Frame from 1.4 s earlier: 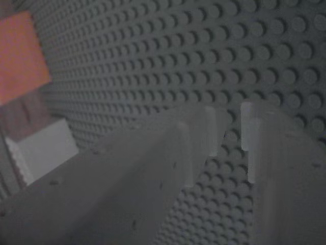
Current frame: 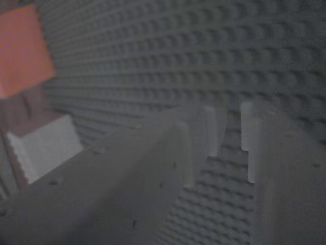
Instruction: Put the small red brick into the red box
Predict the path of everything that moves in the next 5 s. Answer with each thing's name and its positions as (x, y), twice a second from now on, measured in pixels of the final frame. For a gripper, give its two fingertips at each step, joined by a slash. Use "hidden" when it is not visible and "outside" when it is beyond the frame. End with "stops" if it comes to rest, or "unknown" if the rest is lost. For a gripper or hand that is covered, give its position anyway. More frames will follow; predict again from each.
small red brick: hidden hidden hidden (198, 82) (182, 113) (188, 130) (208, 138) hidden hidden hidden hidden
gripper: (224, 118)/(242, 118) (216, 117)/(242, 118) (155, 116)/(242, 118) (94, 115)/(242, 117) (125, 115)/(242, 117) (155, 115)/(243, 117) (183, 115)/(243, 117) (199, 116)/(243, 117) (205, 116)/(243, 117) (212, 116)/(242, 117) (220, 118)/(242, 118)

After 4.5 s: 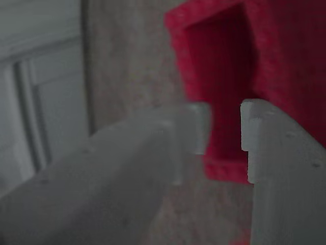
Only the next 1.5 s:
gripper: (212, 116)/(242, 117) (220, 118)/(242, 118) (225, 118)/(242, 118) (224, 118)/(242, 118)

